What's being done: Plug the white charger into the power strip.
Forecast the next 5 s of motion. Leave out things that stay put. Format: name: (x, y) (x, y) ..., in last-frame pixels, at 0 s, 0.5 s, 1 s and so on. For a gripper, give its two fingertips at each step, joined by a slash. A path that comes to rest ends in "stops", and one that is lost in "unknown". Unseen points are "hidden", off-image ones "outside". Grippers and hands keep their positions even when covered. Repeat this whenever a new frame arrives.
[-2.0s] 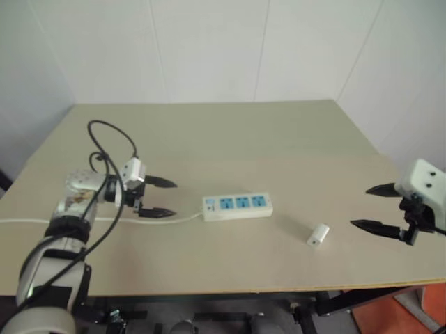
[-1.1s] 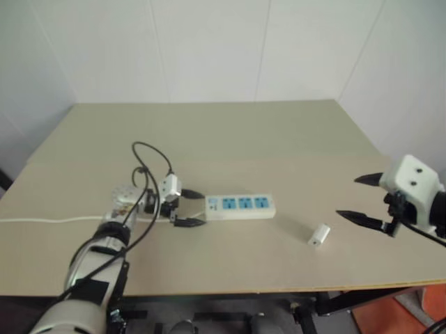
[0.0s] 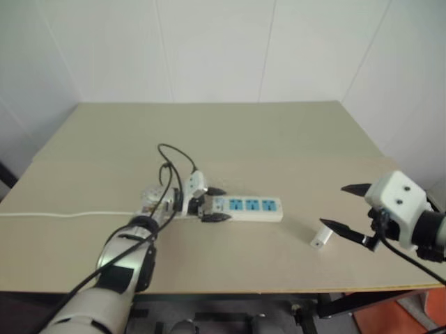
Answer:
white power strip with blue sockets: (247, 208) (249, 204) (242, 198) (240, 205) (238, 207) (238, 207) (238, 207) (238, 207) (241, 207) (240, 218) (240, 222)
left gripper: (227, 193)/(231, 217) (222, 196)/(231, 217) (215, 191)/(225, 212) (214, 202)/(229, 222) (215, 185)/(228, 209) (206, 192)/(215, 215) (210, 198)/(220, 221) (213, 198)/(223, 221) (215, 201)/(224, 221) (213, 208)/(218, 230) (213, 210)/(217, 234)
right gripper: (341, 189)/(319, 219) (341, 193)/(319, 223) (332, 197)/(311, 226) (318, 197)/(300, 225) (318, 198)/(300, 225) (320, 199)/(302, 227) (320, 201)/(302, 229) (322, 201)/(303, 229) (323, 200)/(304, 228) (334, 216)/(316, 224) (339, 247)/(313, 221)

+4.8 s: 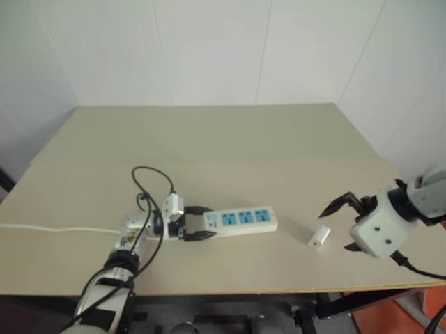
white power strip with blue sockets: (240, 221) (240, 222) (240, 222) (240, 222) (240, 222) (241, 225) (243, 230) (244, 233) stops
white charger: (319, 236) (319, 236) (319, 236) (319, 236) (319, 236) (307, 210) (278, 188) (250, 189) (238, 201) (233, 210) (231, 215)
left gripper: (213, 210)/(217, 234) (213, 211)/(217, 235) (213, 211)/(217, 235) (213, 211)/(217, 235) (213, 212)/(217, 236) (214, 213)/(218, 238) (216, 216)/(218, 241) (217, 218)/(217, 243) stops
right gripper: (344, 248)/(318, 217) (333, 246)/(306, 228) (332, 250)/(302, 232) (331, 253)/(299, 236) (325, 251)/(303, 241) (301, 221)/(293, 212) (269, 189)/(268, 179) (242, 182)/(245, 174) (231, 196)/(234, 186) (226, 207)/(229, 196) (224, 212)/(226, 201)

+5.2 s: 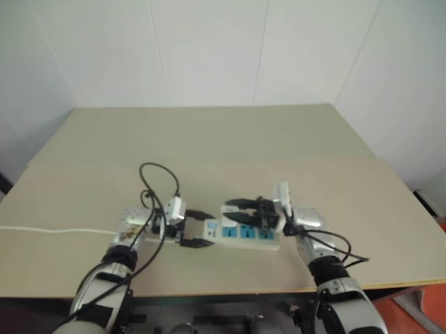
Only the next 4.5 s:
right gripper: (222, 214)/(224, 202) (223, 215)/(225, 204) (223, 216)/(225, 204) (224, 217)/(226, 205) (225, 219)/(227, 207) (226, 220)/(228, 209) (225, 222)/(226, 211) (224, 223)/(225, 212) (226, 241)/(227, 211) (240, 238)/(242, 208)

